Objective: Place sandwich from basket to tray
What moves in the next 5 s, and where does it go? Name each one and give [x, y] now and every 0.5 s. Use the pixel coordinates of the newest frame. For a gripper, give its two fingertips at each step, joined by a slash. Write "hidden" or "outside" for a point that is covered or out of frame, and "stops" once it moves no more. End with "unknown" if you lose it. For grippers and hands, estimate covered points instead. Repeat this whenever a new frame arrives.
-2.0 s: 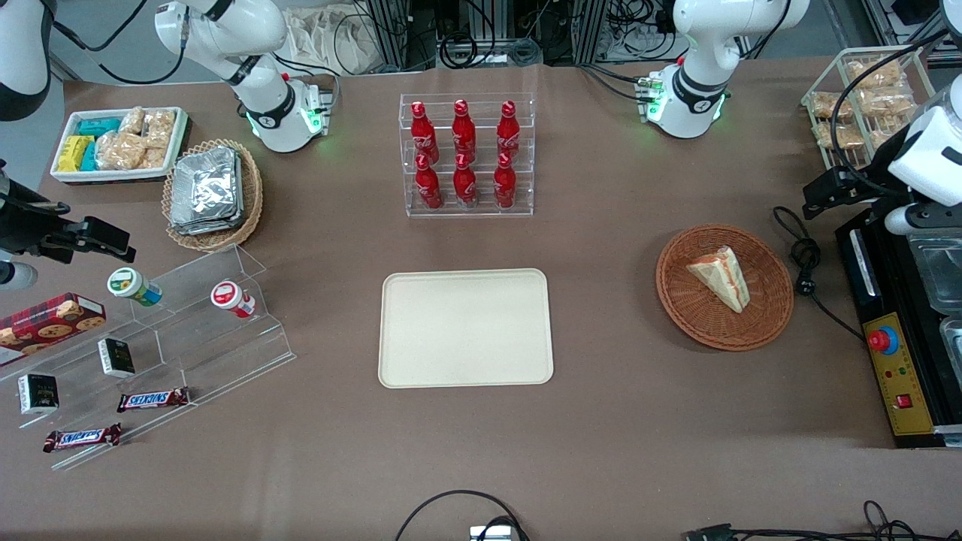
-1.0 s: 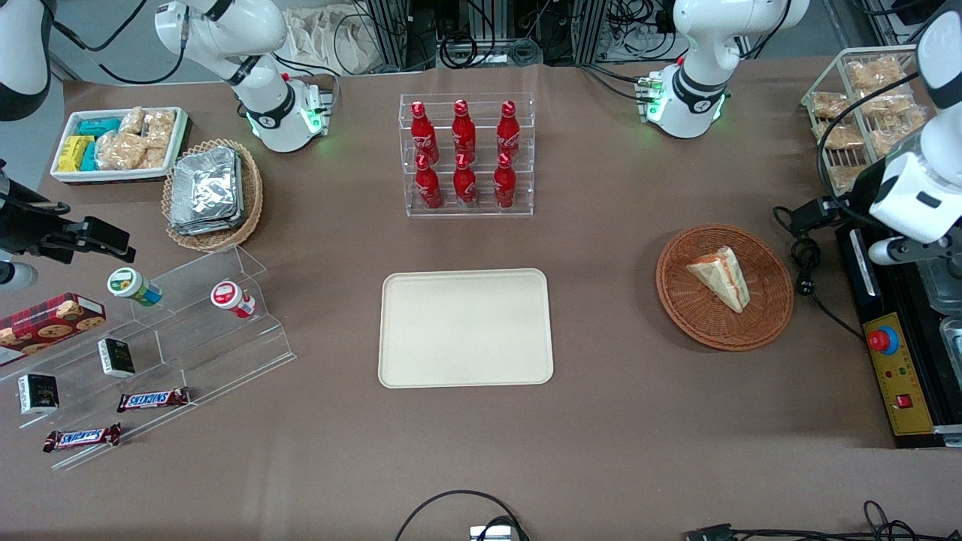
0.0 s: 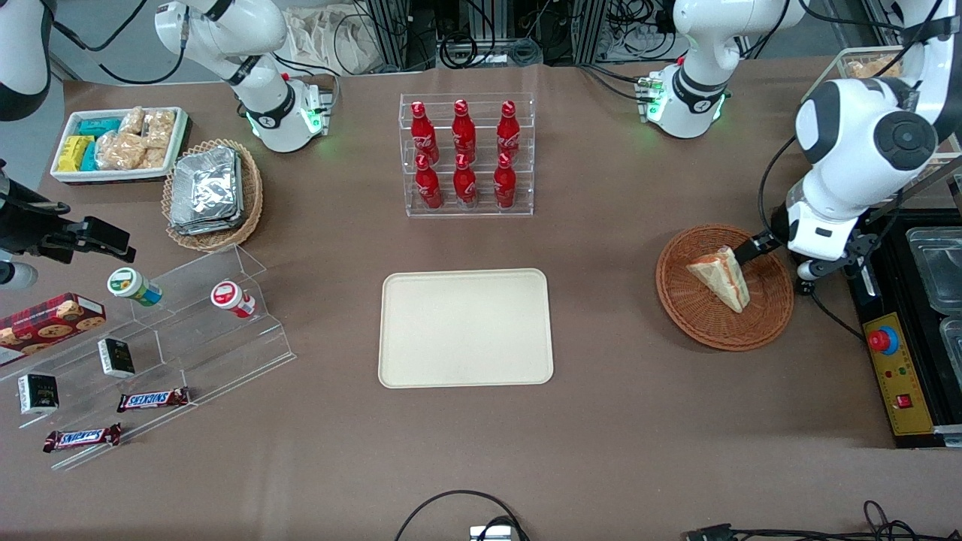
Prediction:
triangular sandwich: [721, 278] [721, 278] [721, 278] [721, 278] [721, 278] [721, 278] [733, 276] [756, 274] [775, 279] [744, 293] [694, 305]
gripper: [740, 261]/[778, 241] [723, 263]/[758, 244] [717, 268]/[749, 250] [712, 275]/[744, 257] [709, 278]/[738, 261] [714, 276]/[727, 268] [724, 271]/[735, 265] [751, 262]/[767, 259] [771, 264]/[789, 265] [744, 275]/[761, 279] [697, 284]/[715, 288]

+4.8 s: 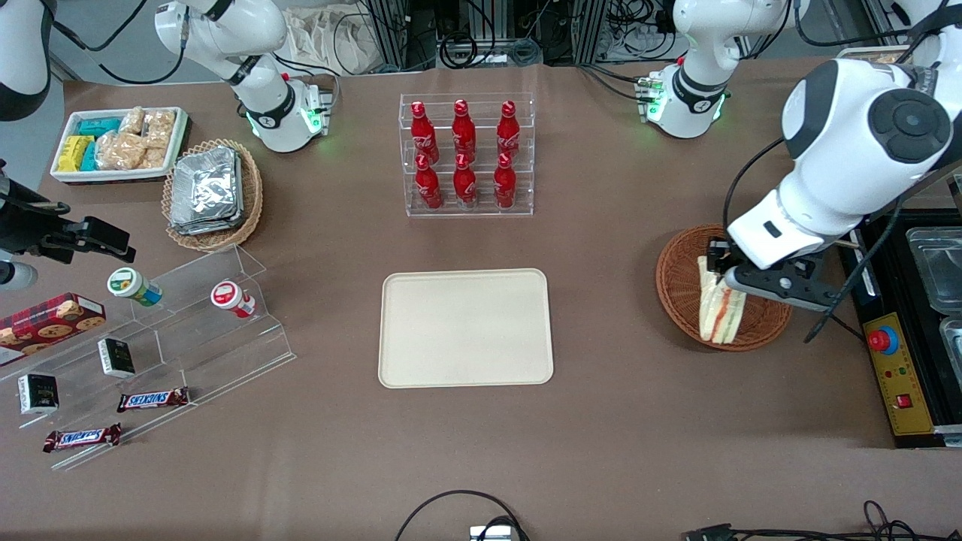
triangular sandwich: [721, 299] [664, 311] [608, 322] [561, 326] [532, 325] [518, 324] [513, 323] [517, 324] stops
gripper: [719, 282]/[736, 286] [663, 286]/[680, 290] [599, 300]/[615, 303] [556, 305]/[571, 307] [529, 299]/[544, 302] [518, 307]/[532, 308] [512, 306]/[526, 307] [514, 312]/[529, 313] [505, 309]/[528, 311] [493, 309]/[532, 311] [495, 311]/[535, 313]

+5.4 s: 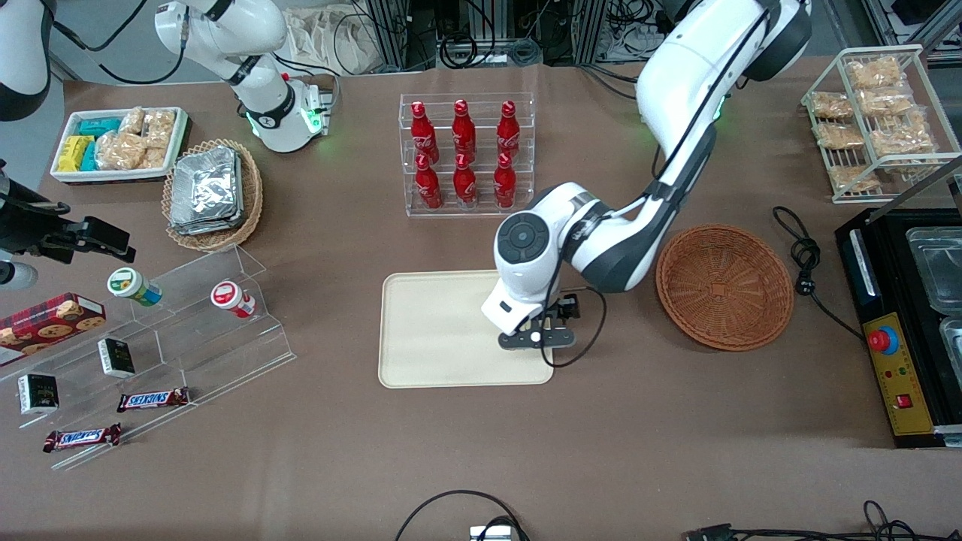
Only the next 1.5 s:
gripper: [520, 324]/[564, 321] [590, 342]/[639, 327] [675, 344]/[729, 325] [743, 310]/[806, 298]

